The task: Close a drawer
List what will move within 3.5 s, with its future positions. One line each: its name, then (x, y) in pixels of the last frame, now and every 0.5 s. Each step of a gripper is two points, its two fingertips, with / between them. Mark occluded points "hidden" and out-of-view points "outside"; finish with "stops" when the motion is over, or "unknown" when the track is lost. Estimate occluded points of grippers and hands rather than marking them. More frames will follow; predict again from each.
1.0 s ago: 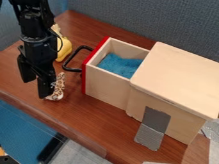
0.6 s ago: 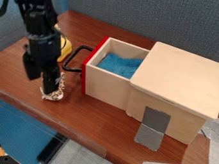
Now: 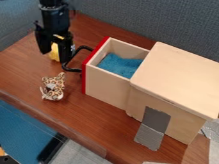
wooden drawer with red front: (112, 73) (112, 73) (112, 73) (113, 73) (123, 76) (143, 84) (152, 88) (155, 90)
black robot gripper: (46, 52)/(65, 62) (54, 54)/(74, 63) (61, 60)/(77, 66) (67, 61)/(75, 65) (78, 65)/(82, 66) (95, 70)/(99, 72) (103, 75)/(107, 77) (102, 75)/(112, 80)

